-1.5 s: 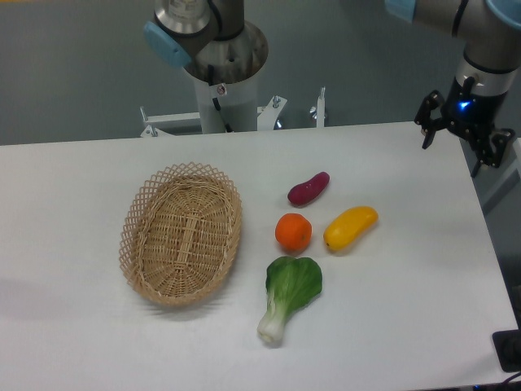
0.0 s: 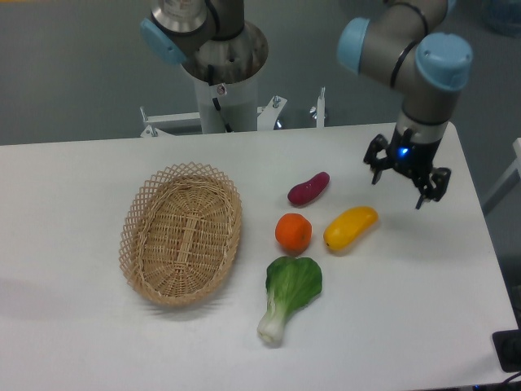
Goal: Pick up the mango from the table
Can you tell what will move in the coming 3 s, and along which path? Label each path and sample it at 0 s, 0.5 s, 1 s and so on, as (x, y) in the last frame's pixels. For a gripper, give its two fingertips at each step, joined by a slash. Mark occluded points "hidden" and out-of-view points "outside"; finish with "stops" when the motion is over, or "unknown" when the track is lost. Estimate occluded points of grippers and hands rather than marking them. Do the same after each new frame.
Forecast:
yellow mango: (351, 228) (351, 228) (351, 228) (351, 229) (351, 231) (361, 232) (373, 234)
gripper: (419, 202)/(378, 180) (385, 231)/(346, 211) (369, 235)/(333, 214) (362, 239)/(327, 217) (362, 239)/(338, 225) (361, 238)/(344, 228) (387, 242)/(367, 232)

